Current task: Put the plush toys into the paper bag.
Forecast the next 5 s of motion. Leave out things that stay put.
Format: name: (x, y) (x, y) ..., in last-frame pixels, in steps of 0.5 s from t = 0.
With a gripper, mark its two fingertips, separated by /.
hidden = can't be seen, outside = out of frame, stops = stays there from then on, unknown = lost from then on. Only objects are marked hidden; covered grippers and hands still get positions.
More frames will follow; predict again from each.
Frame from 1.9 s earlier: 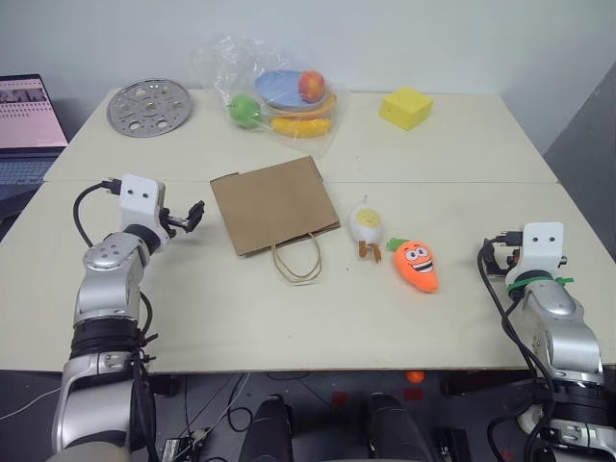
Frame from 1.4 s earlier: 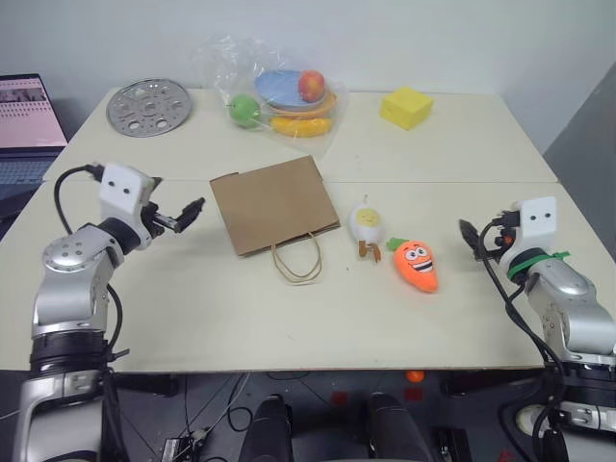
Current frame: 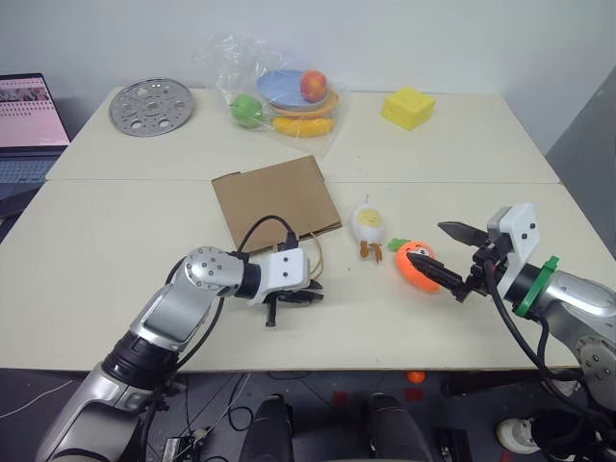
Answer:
brown paper bag: (275, 207) (275, 207) (276, 208) (278, 210) (279, 210) (278, 203) (277, 195) (275, 199) (266, 181) (271, 183) (274, 186)
left gripper: (323, 297)/(321, 287) (311, 268)/(309, 260) (313, 274)/(311, 263) (318, 288)/(315, 276) (321, 290)/(319, 285) (314, 245)/(312, 240) (308, 200)/(306, 195) (296, 172)/(294, 168) (256, 62)/(254, 57) (268, 110)/(266, 106) (279, 147)/(277, 143)
right gripper: (407, 254)/(438, 224) (407, 249)/(439, 219) (408, 249)/(440, 220) (409, 250)/(442, 221) (410, 248)/(443, 220) (362, 234)/(381, 218) (315, 219)/(319, 216) (295, 227)/(299, 223) (296, 237)/(301, 233) (298, 217)/(302, 213) (330, 223)/(348, 213)

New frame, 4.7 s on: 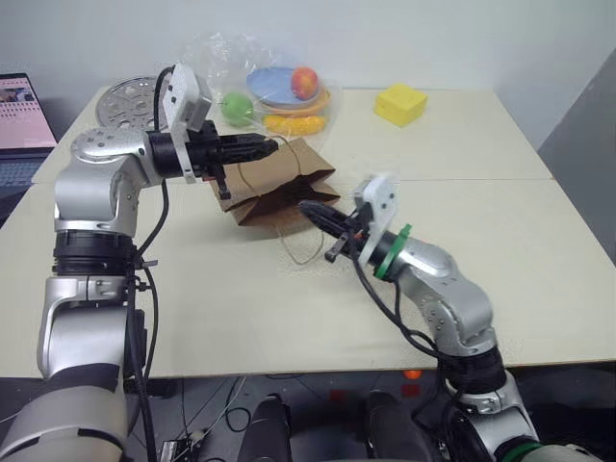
brown paper bag: (274, 186) (274, 186) (274, 186) (275, 185) (278, 184) (291, 188) (295, 194) (297, 197) (298, 197) stops
white egg plush toy: hidden (361, 227) (363, 226) (342, 213) (314, 204) hidden (294, 214) (294, 214) (295, 215) stops
orange carrot plush toy: hidden (409, 264) (409, 264) (409, 264) (409, 264) hidden (409, 264) (404, 260) (391, 252) (378, 244) (355, 220)
left gripper: (278, 147)/(276, 143) (280, 146)/(278, 142) (279, 145)/(277, 142) (285, 146)/(283, 142) (307, 141)/(305, 138) (321, 138)/(319, 134) (308, 139)/(306, 135) (301, 139)/(299, 136) (304, 141)/(302, 138) (307, 144)/(305, 140) (309, 145)/(307, 141)
right gripper: (298, 207)/(302, 202) (351, 233)/(378, 219) (356, 233)/(372, 222) (343, 218)/(352, 209) (310, 205)/(319, 196) (287, 194)/(302, 182) (296, 205)/(323, 185) (328, 222)/(359, 196) (352, 235)/(373, 216) (376, 248)/(388, 236) (366, 234)/(376, 223)

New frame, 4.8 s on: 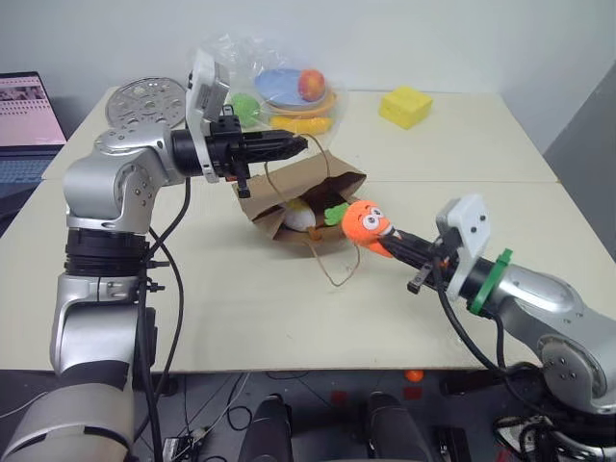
brown paper bag: (302, 198) (302, 199) (301, 199) (301, 196) (305, 197) (307, 205) (309, 203) (311, 198) (313, 193) (310, 198) (322, 215)
orange carrot plush toy: (364, 225) (342, 213) (325, 203) (321, 200) (324, 202) (324, 209) (328, 205) (332, 197) (337, 190) hidden hidden
left gripper: (308, 144)/(306, 141) (310, 146)/(308, 142) (313, 149)/(311, 145) (314, 154)/(312, 149) (313, 155)/(311, 151) (312, 157)/(310, 153) (310, 147)/(309, 142) (309, 132)/(307, 128) (307, 118)/(305, 114) (300, 112)/(298, 107) (306, 145)/(301, 134)
right gripper: (377, 241)/(387, 230) (350, 223)/(359, 213) (328, 211)/(338, 200) (316, 211)/(334, 196) (323, 228)/(354, 207) (334, 263)/(357, 241) (341, 245)/(358, 228) (348, 213)/(357, 203) (354, 181)/(357, 177) (341, 173)/(344, 169) (354, 202)/(358, 198)

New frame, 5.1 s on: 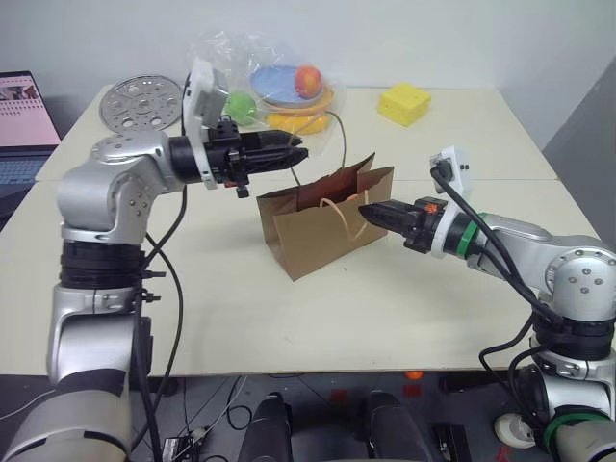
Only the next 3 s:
brown paper bag: (325, 218) (328, 218) (330, 218) (328, 219) (332, 236) (334, 243) (329, 242)
left gripper: (308, 153)/(301, 140) (300, 202)/(281, 174) (298, 229)/(272, 197) (290, 215)/(275, 198) (285, 216)/(279, 209) (283, 230)/(276, 213) (243, 231)/(239, 190)
right gripper: (358, 209)/(362, 205) (359, 203)/(372, 168) (359, 202)/(376, 149) (384, 198)/(399, 149) (418, 193)/(430, 148) (429, 200)/(439, 155) (428, 208)/(441, 168)

